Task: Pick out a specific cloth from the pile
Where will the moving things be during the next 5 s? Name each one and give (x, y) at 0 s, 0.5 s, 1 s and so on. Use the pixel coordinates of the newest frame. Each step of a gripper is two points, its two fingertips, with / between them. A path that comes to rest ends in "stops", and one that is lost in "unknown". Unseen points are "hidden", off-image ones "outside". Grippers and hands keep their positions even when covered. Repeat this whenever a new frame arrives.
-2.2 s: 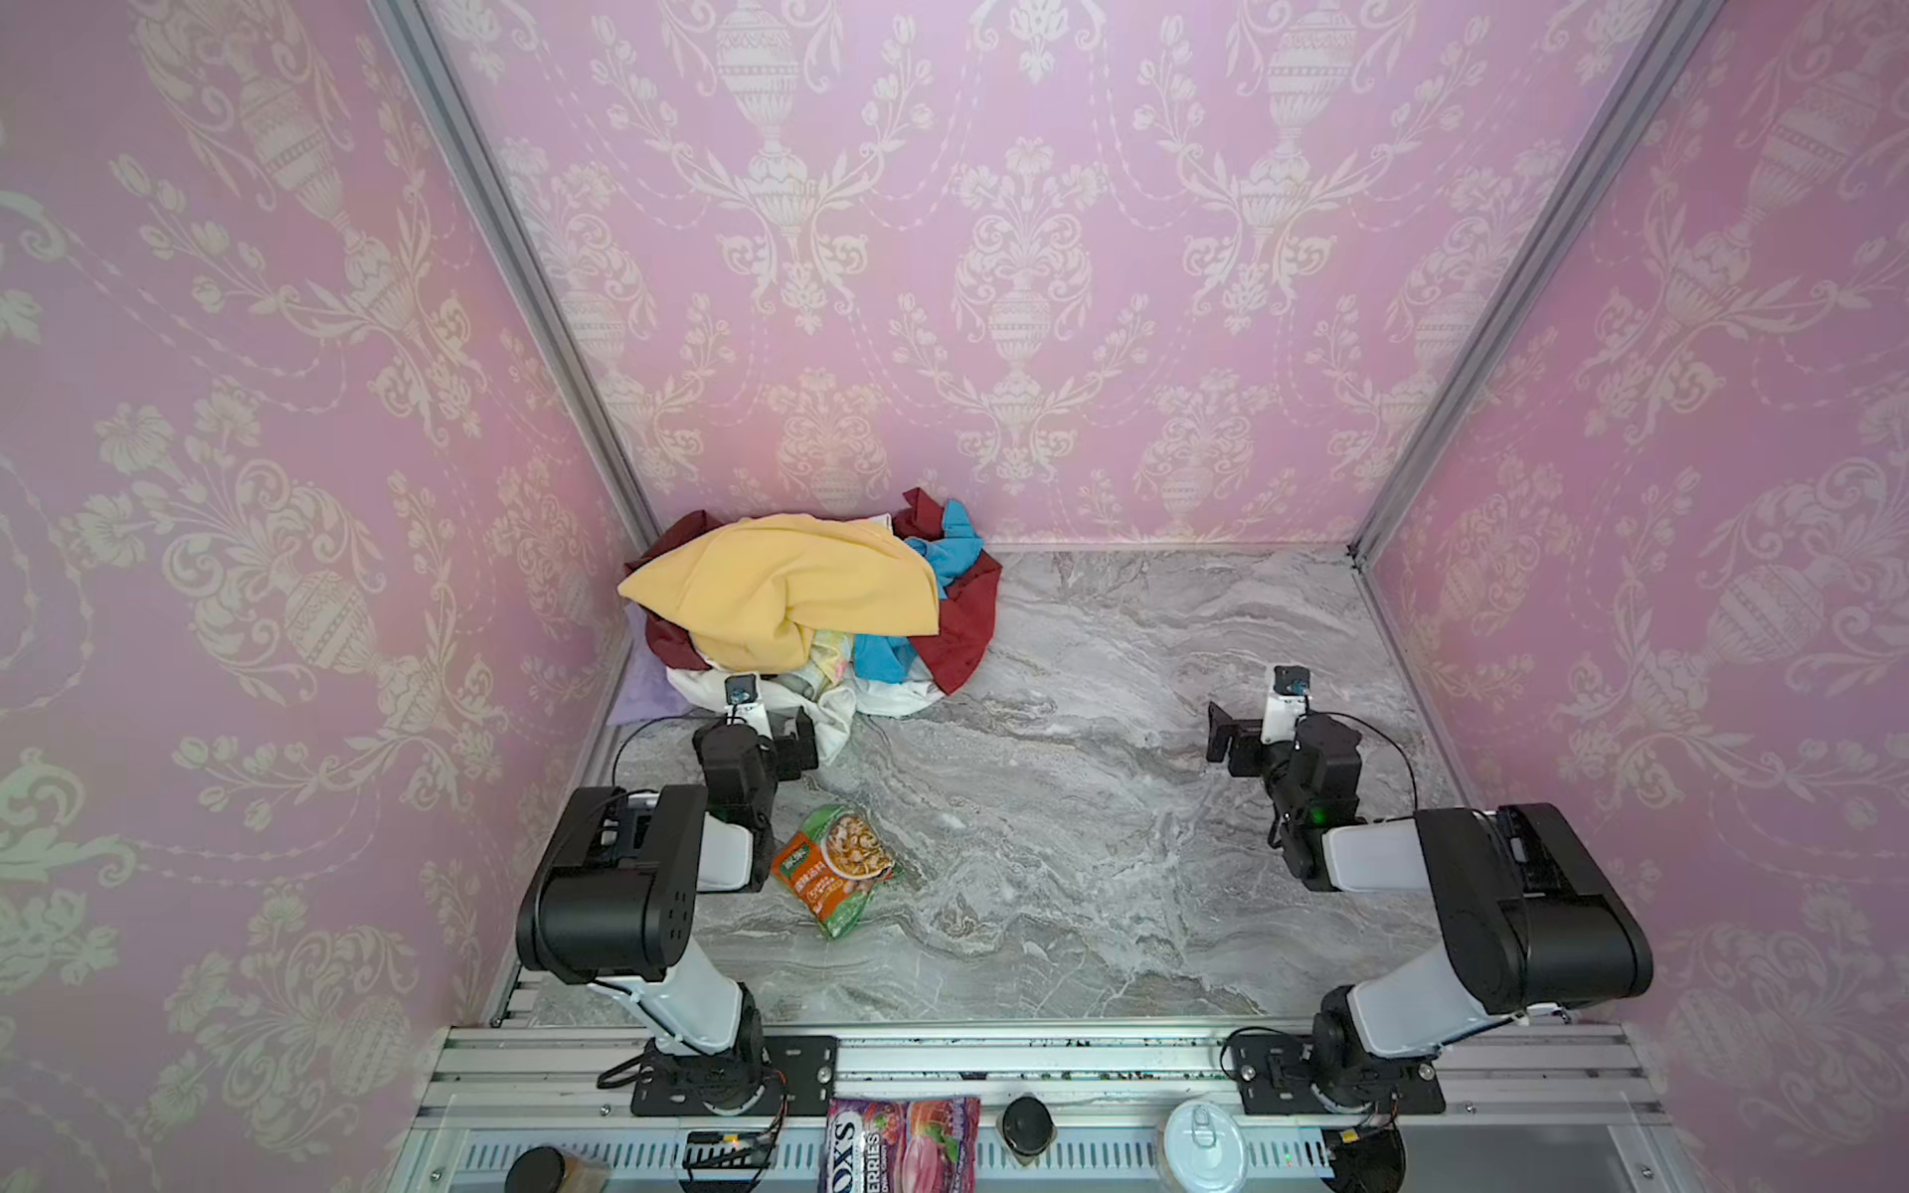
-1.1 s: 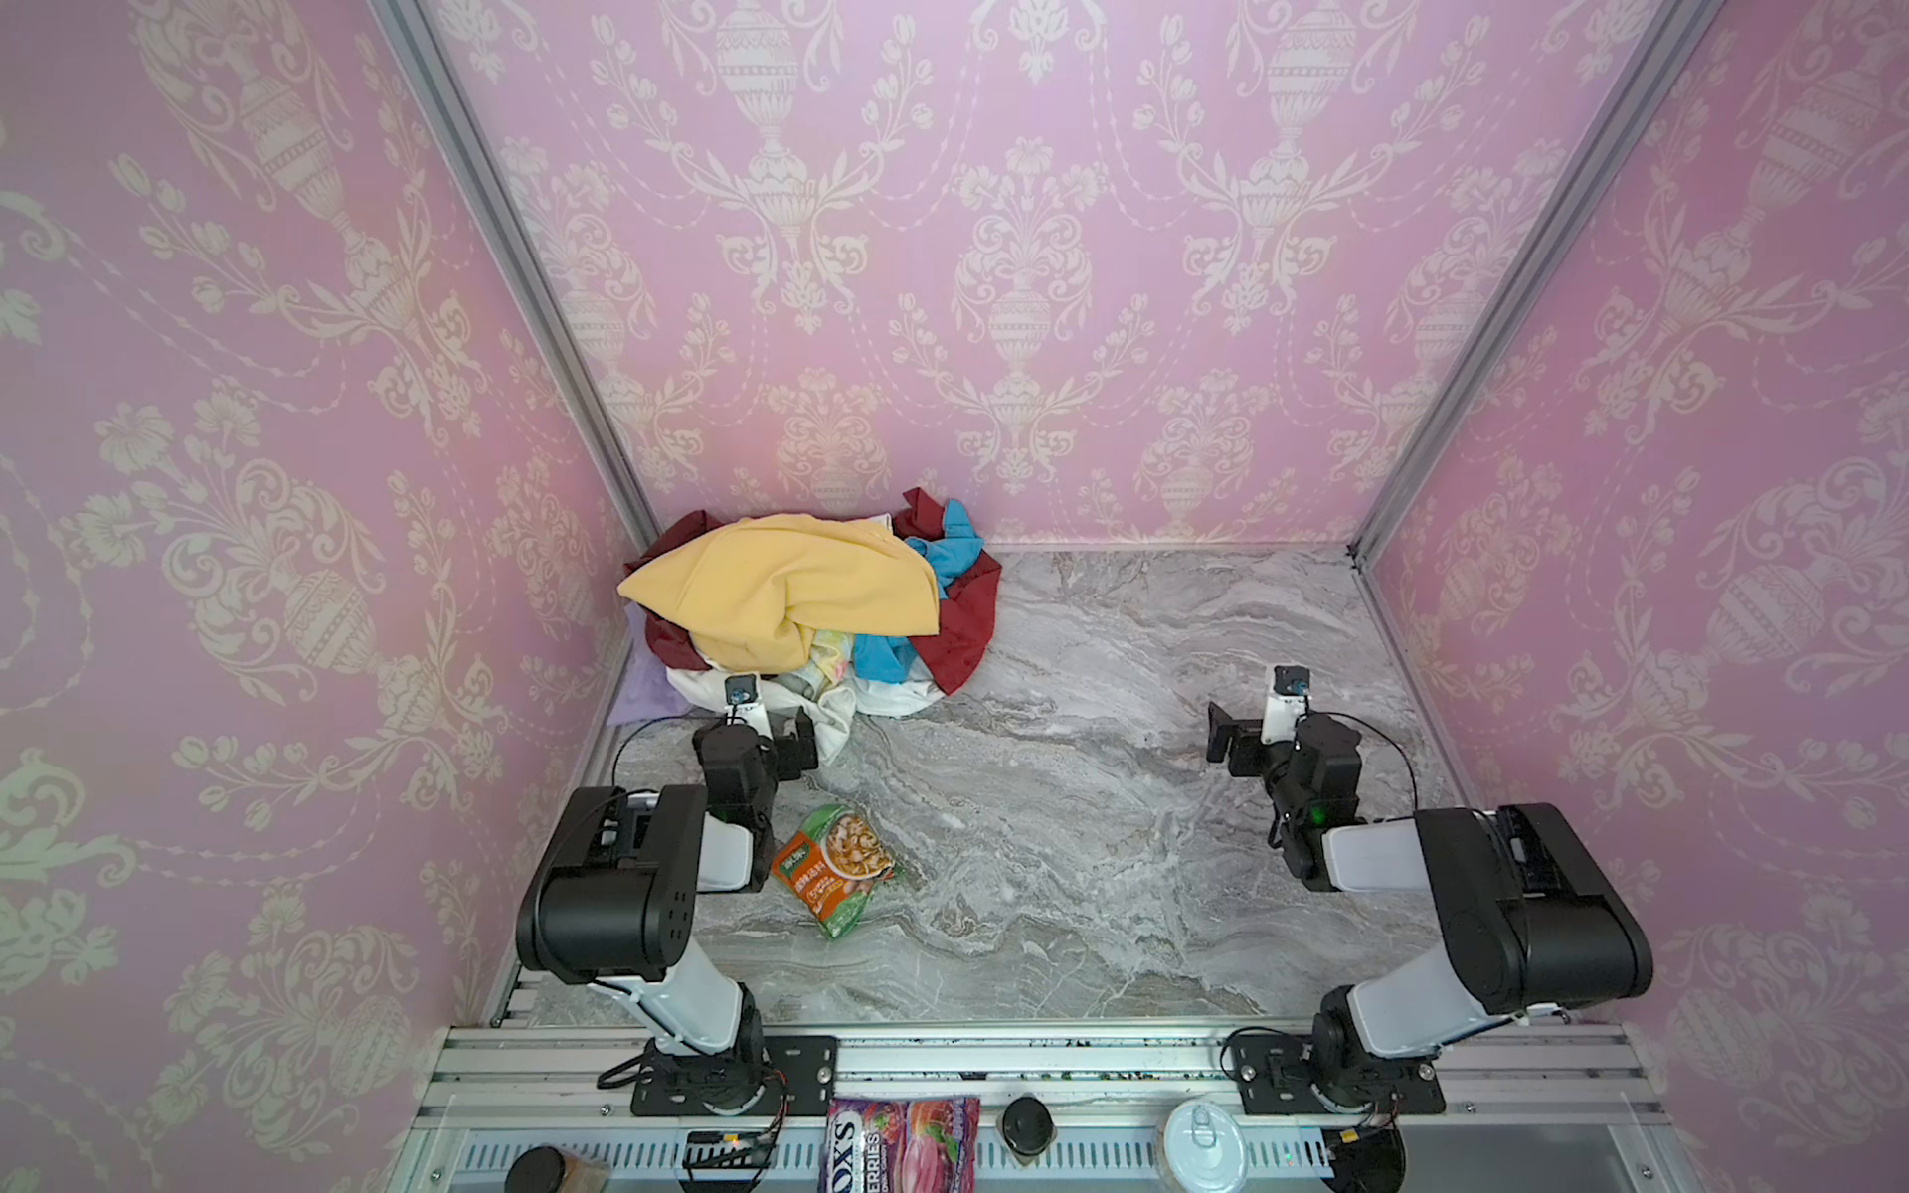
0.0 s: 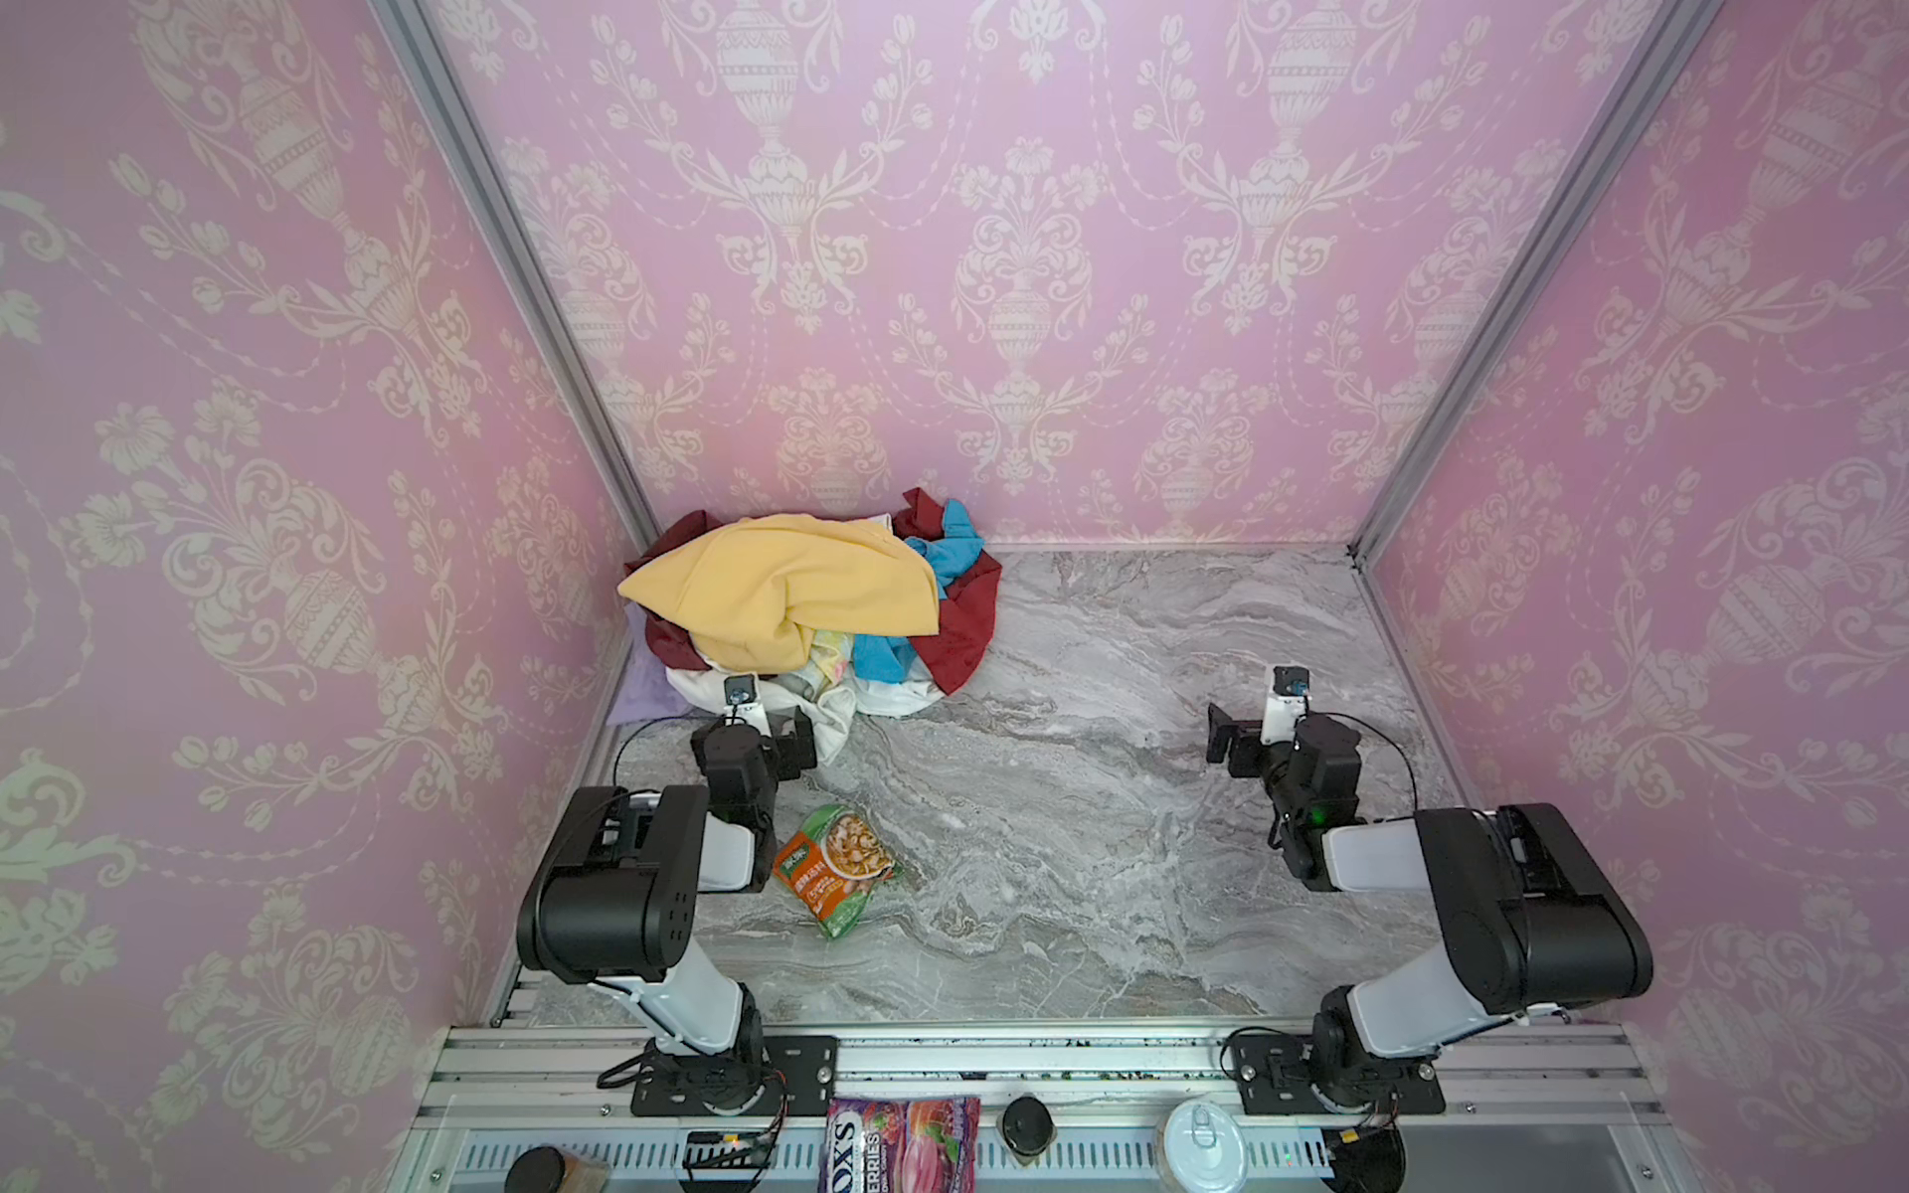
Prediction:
robot's left gripper: (726, 719)/(799, 711) (727, 722)/(799, 714) (737, 702)/(813, 697) (762, 664)/(843, 662) (840, 706)/(907, 720) (871, 682)/(925, 698) (865, 669)/(908, 680) (865, 662)/(891, 666) (888, 637)/(891, 637) (888, 568)/(891, 568) (888, 502)/(891, 502)
robot's right gripper: (1212, 707)/(1283, 706) (1212, 707)/(1284, 706) (1209, 700)/(1284, 697) (1183, 654)/(1254, 657) (1122, 664)/(1179, 666) stops

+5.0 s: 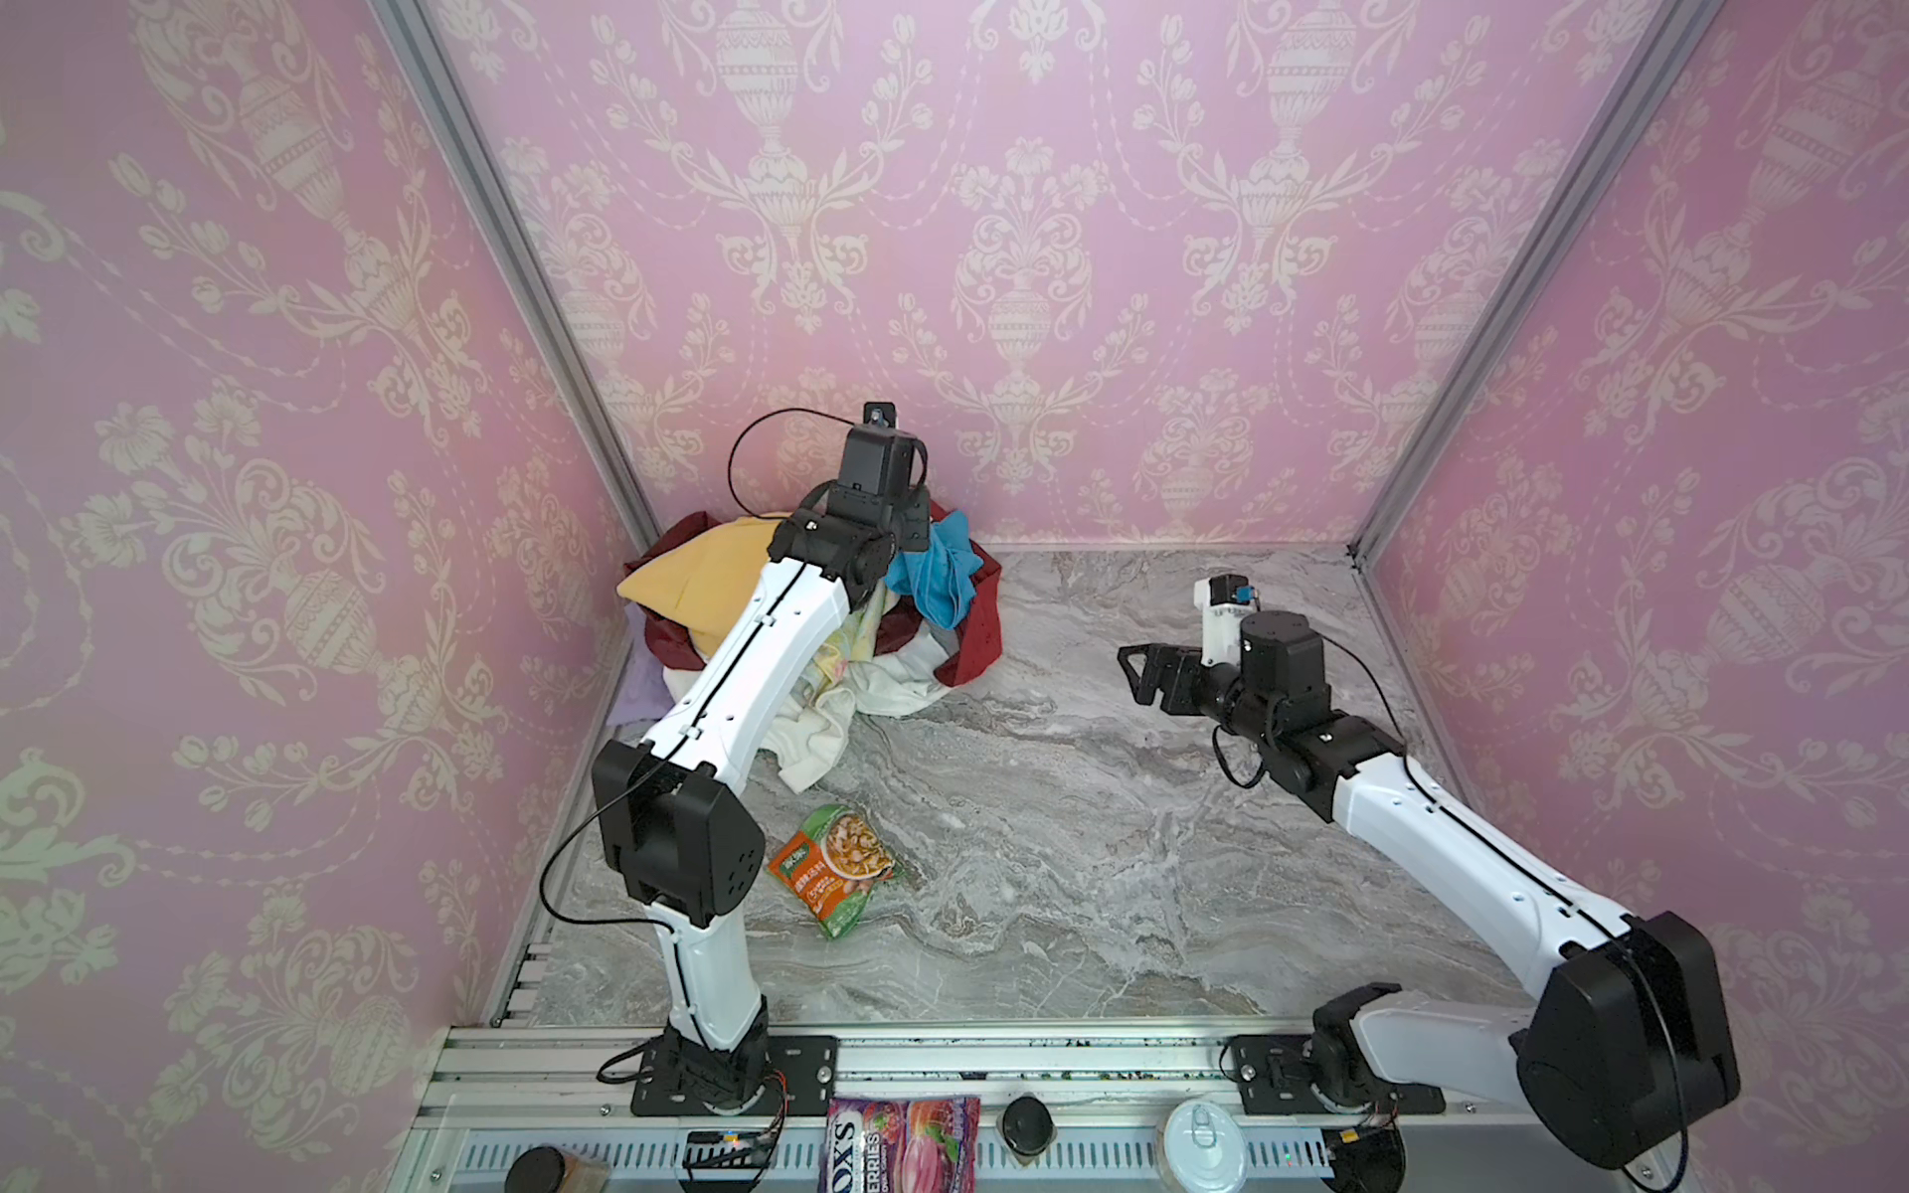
blue cloth: (934, 567) (928, 541) (922, 560) (959, 596) (965, 617) (974, 614) (997, 594) (1078, 591) (1212, 578) (1317, 529) (1295, 582)
robot's left gripper: (888, 502)/(891, 502) (898, 446)/(901, 446) (948, 403)/(951, 403) (1012, 428)/(1015, 429) (1026, 458)/(1030, 459) (1011, 457)/(1014, 458) (948, 494)/(963, 497) (908, 546)/(983, 564) (920, 594)/(1001, 621) (950, 610)/(1023, 638) (949, 659)/(1015, 686)
robot's right gripper: (1121, 653)/(1178, 656) (1101, 648)/(1161, 645) (1055, 620)/(1116, 602) (1006, 605)/(1064, 573) (962, 574)/(1005, 551) (1016, 561)/(1017, 561) (1037, 519)/(1038, 519) (1106, 460)/(1108, 460) (1281, 420)/(1283, 420) (1383, 380)/(1385, 381) (1366, 500)/(1368, 501)

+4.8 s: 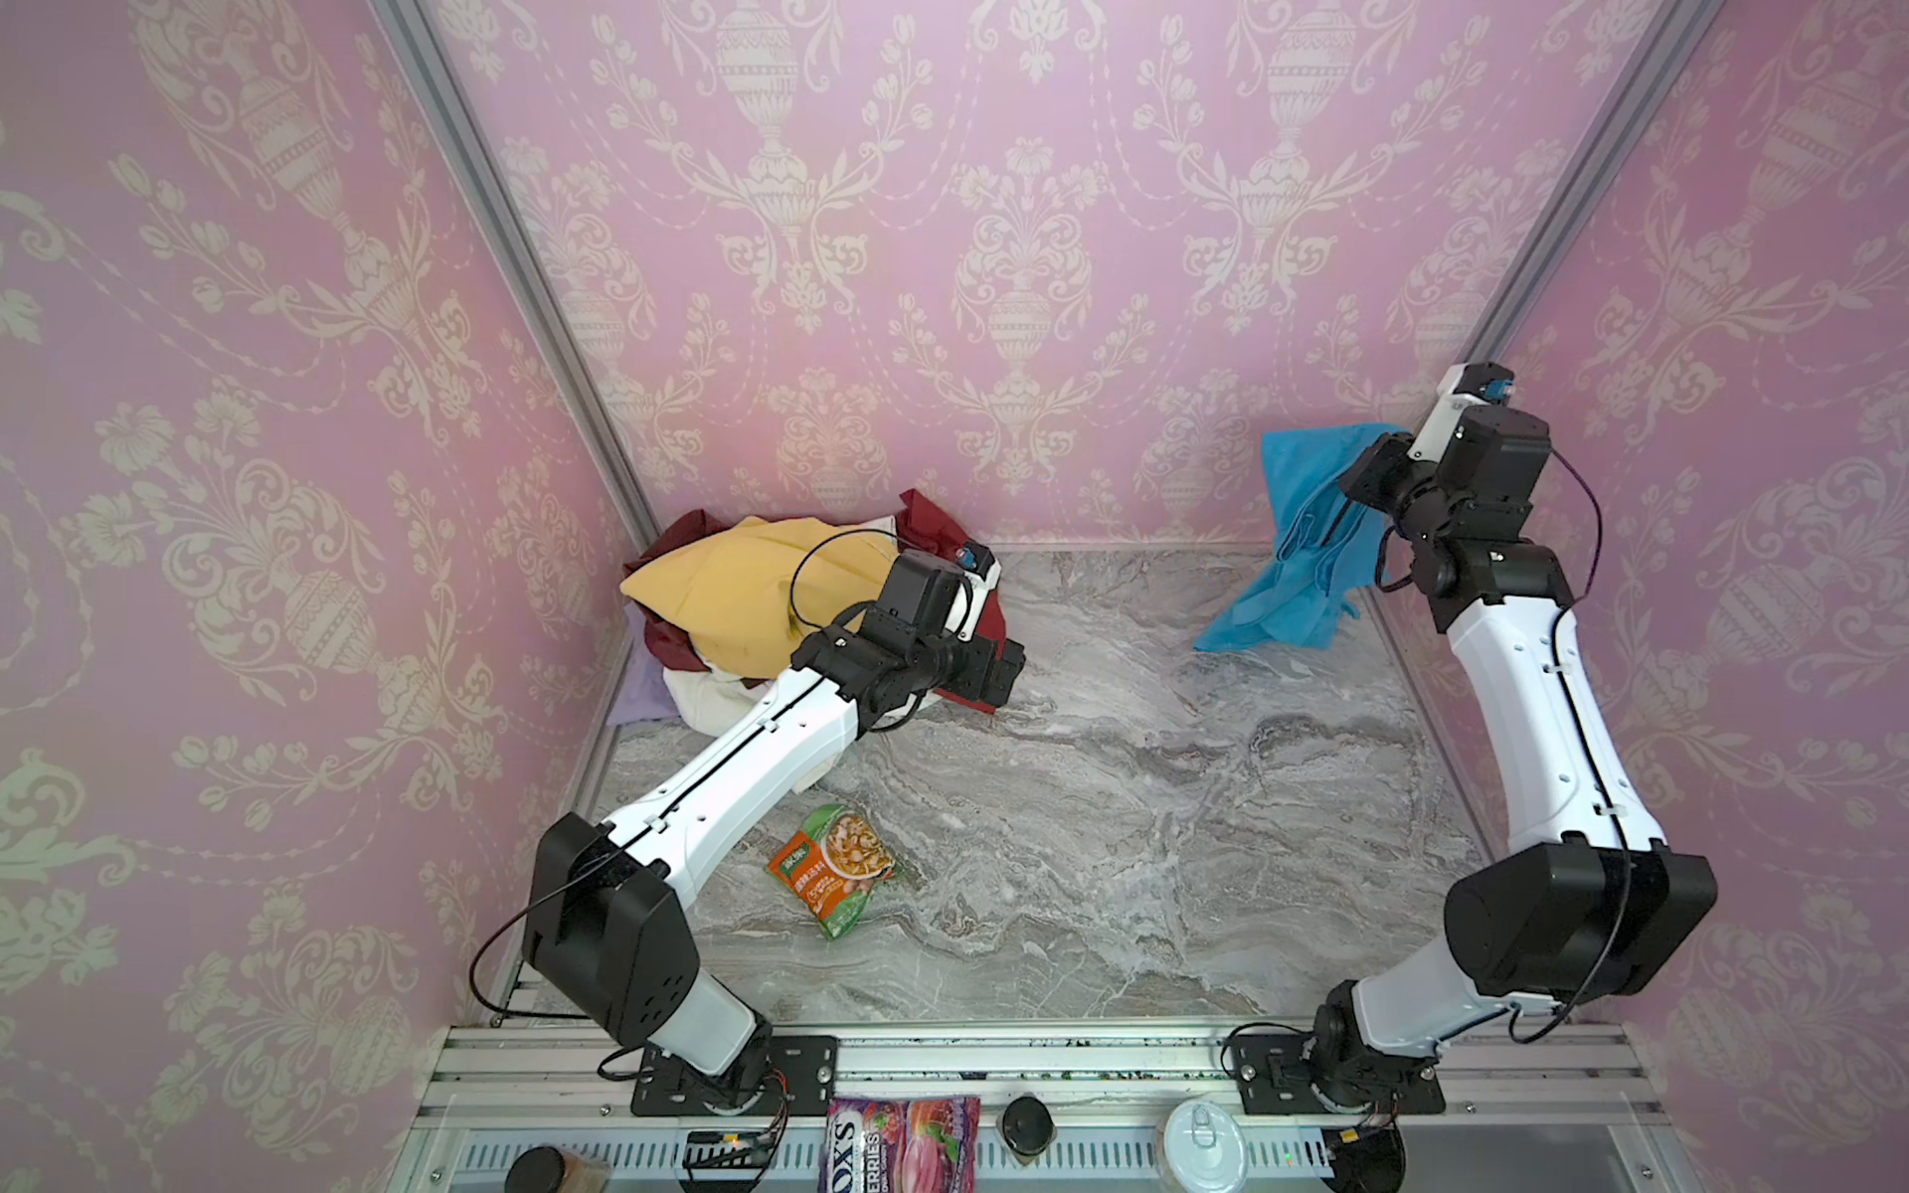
blue cloth: (1309, 540) (1274, 644) stops
robot's left gripper: (951, 636)/(1021, 663) (949, 656)/(1016, 683) (947, 648)/(1015, 675) (938, 644)/(1006, 669) (927, 640)/(996, 660) (925, 640)/(996, 658) (890, 613)/(967, 630) (710, 642)/(793, 624) (710, 698)/(787, 681) (731, 726)/(805, 718) (719, 732)/(791, 721)
robot's right gripper: (1373, 441)/(1375, 442) (1348, 561)/(1350, 561) (1317, 585)/(1318, 586) (1300, 575)/(1302, 575) (1280, 619)/(1287, 621) (1271, 577)/(1335, 595) (1235, 646)/(1306, 665) (1264, 652)/(1343, 669) (1261, 648)/(1342, 659) (1233, 701)/(1309, 708) (1221, 704)/(1293, 709)

